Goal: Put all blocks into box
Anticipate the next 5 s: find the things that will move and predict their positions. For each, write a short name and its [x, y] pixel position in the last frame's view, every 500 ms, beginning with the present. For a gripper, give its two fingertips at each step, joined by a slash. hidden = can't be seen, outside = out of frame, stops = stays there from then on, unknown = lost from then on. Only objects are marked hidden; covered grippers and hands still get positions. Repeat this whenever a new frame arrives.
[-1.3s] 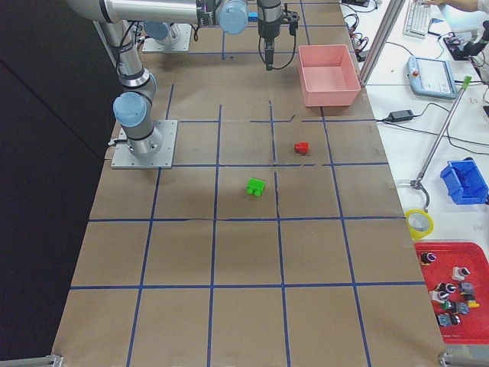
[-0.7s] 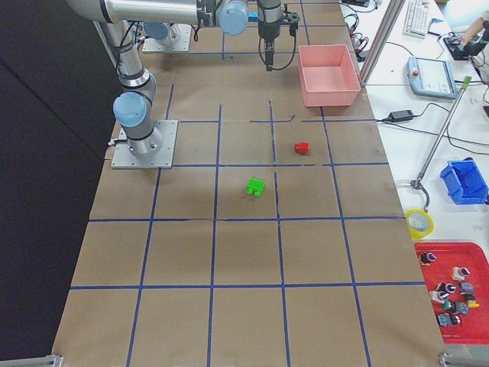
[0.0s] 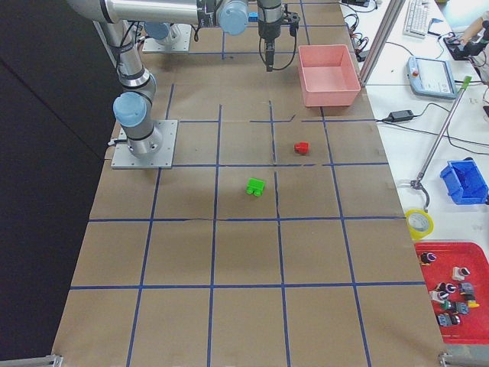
robot's left gripper: outside outside outside outside outside outside/[264, 4] [259, 9]/[261, 16] [257, 16]/[257, 23] stops
robot's right gripper: [270, 56]/[270, 71] [270, 57]/[270, 72] [271, 67]/[273, 82] [271, 95]/[272, 113] [261, 118]/[259, 136] [257, 137]/[256, 155] [255, 160]/[252, 179] [260, 174]/[257, 192] [260, 176]/[257, 195] stops

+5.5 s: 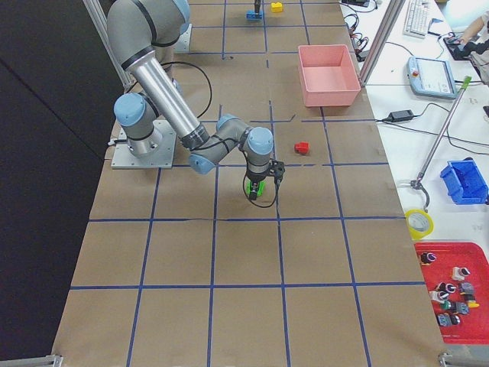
green block: [255, 187] [255, 187] [256, 187] [258, 188] [259, 188] [264, 185] [273, 174] [290, 132] [304, 83] [309, 60] [317, 56]
blue block: [254, 15] hidden hidden hidden hidden [319, 43] [322, 52] [321, 62] [320, 68] stops
robot's left gripper: [258, 16]/[258, 21] outside outside outside [317, 20]/[322, 26] [322, 42]/[327, 48] [325, 51]/[330, 57] [325, 42]/[331, 52] [318, 15]/[323, 25] outside outside
robot's right gripper: [256, 182]/[253, 200] [254, 182]/[251, 199] [256, 183]/[252, 200] [255, 184]/[253, 199] [256, 185]/[254, 198] [261, 184]/[259, 197] [277, 165]/[277, 178] [297, 118]/[301, 130] [303, 83]/[307, 94] [307, 54]/[308, 67] [320, 50]/[322, 61]

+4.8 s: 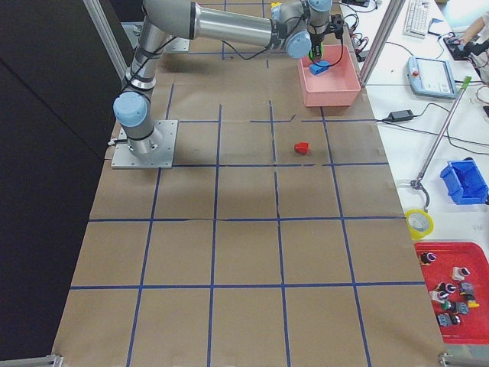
green block: [316, 50] [319, 67] [323, 83] stops
robot's left gripper: outside outside outside outside outside/[279, 3] [280, 0]/[283, 7] [277, 5]/[280, 12] [275, 8]/[278, 14] [275, 8]/[278, 13] [276, 8]/[278, 12] outside
robot's right gripper: [316, 48]/[318, 60] [321, 54]/[323, 65] [322, 49]/[325, 66] [327, 47]/[333, 63] [323, 61]/[331, 77] [309, 105]/[312, 123] [299, 127]/[300, 144] [296, 135]/[297, 152] [299, 141]/[301, 158] [303, 140]/[305, 156] [304, 141]/[306, 156]

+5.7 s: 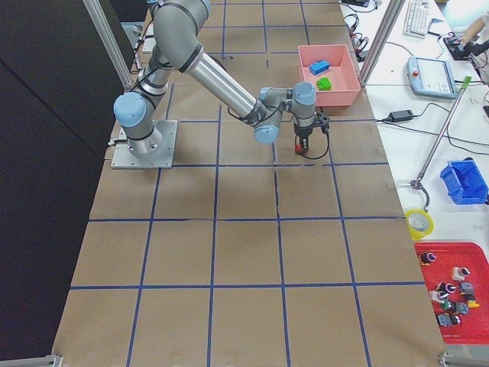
red block: [302, 148] [298, 139] [295, 130] [295, 111] [298, 88] [307, 66] [317, 55] [324, 60] [320, 71] [313, 76] [309, 80]
yellow block: hidden hidden [322, 41] [323, 54] [324, 74] stops
robot's left gripper: outside outside/[310, 1] [320, 32]/[320, 38] [325, 54]/[325, 61] [325, 40]/[325, 50] [311, 1]/[311, 10] outside outside stops
robot's right gripper: [303, 147]/[304, 153] [308, 142]/[309, 148] [299, 130]/[300, 137] [291, 111]/[292, 118] [300, 88]/[301, 95] [309, 65]/[310, 72] [318, 54]/[319, 61] [327, 52]/[328, 58] [328, 44]/[332, 61] [313, 43]/[317, 61] [276, 40]/[280, 56]

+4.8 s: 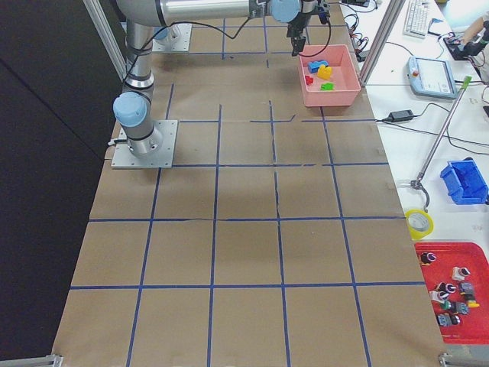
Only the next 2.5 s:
robot's right gripper: [291, 39]/[296, 56] [253, 42]/[256, 59] [251, 49]/[255, 64] [248, 57]/[252, 70] stops

